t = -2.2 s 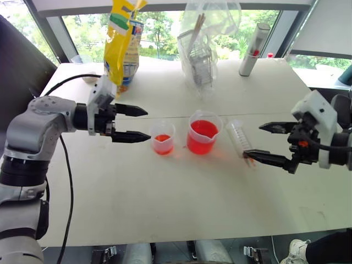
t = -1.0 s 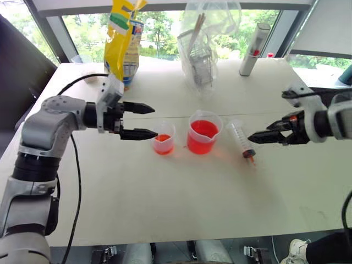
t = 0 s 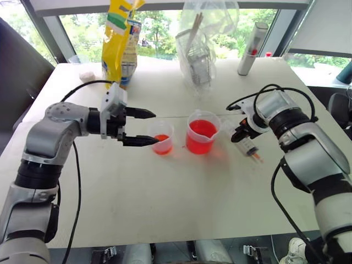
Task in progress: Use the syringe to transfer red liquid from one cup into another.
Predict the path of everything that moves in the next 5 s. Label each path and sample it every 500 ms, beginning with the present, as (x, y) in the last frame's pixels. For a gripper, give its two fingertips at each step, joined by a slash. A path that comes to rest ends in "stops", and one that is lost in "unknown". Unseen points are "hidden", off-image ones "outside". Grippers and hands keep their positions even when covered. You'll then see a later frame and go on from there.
clear plastic syringe: (240, 139) (244, 99) (231, 83) (216, 89) (208, 103) (204, 106) (204, 106) (205, 105) (205, 102) stops
left gripper: (156, 116)/(159, 141) (157, 104)/(160, 129) (162, 90)/(165, 115) (174, 76)/(176, 103) (193, 69)/(196, 95) (206, 72)/(208, 90) (210, 79)/(211, 83) (212, 76)/(212, 79) (213, 70)/(214, 74) (213, 69)/(214, 72) (214, 67)/(215, 70)
right gripper: (232, 141)/(240, 134) (236, 107)/(248, 99) (220, 90)/(236, 83) (203, 93)/(220, 88) (196, 107)/(212, 102) (193, 111)/(209, 105) (193, 112)/(209, 106) (194, 111)/(209, 105) stops

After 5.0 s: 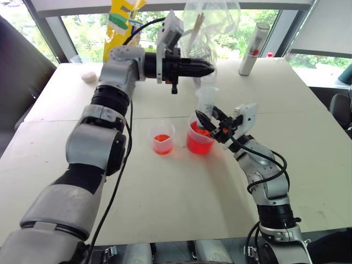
clear plastic syringe: (206, 101) (203, 103) (200, 106) (198, 71) (176, 66) (164, 95) (160, 96) (158, 103) (157, 109) (161, 105) (166, 96)
left gripper: (214, 67)/(215, 70) (201, 58)/(204, 70) (184, 47)/(190, 70) (150, 92)/(151, 116) (144, 94)/(145, 119) (152, 70)/(155, 93) (163, 59)/(166, 70) (164, 73)/(165, 77) (163, 82)/(164, 86) (162, 80)/(165, 89) (155, 84)/(158, 102)
right gripper: (195, 110)/(210, 104) (193, 112)/(207, 106) (189, 115)/(204, 108) (185, 84)/(203, 77) (162, 79)/(182, 72) (154, 106)/(169, 98) (151, 108)/(166, 100) (149, 113)/(163, 105) (148, 116)/(161, 108) (152, 110)/(166, 103) (155, 101)/(170, 94)

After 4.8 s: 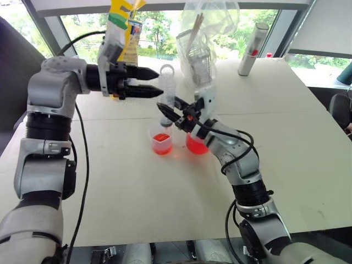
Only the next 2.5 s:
clear plastic syringe: (167, 98) (165, 93) (182, 84) (239, 95) (234, 138) (233, 140)
left gripper: (159, 75)/(164, 92) (148, 97)/(149, 118) (144, 110)/(144, 133) (152, 105)/(151, 129) (157, 85)/(157, 111) (158, 86)/(158, 112)
right gripper: (156, 103)/(171, 96) (154, 99)/(169, 92) (171, 90)/(186, 83) (228, 97)/(236, 94) (224, 137)/(232, 133) (229, 136)/(234, 131)

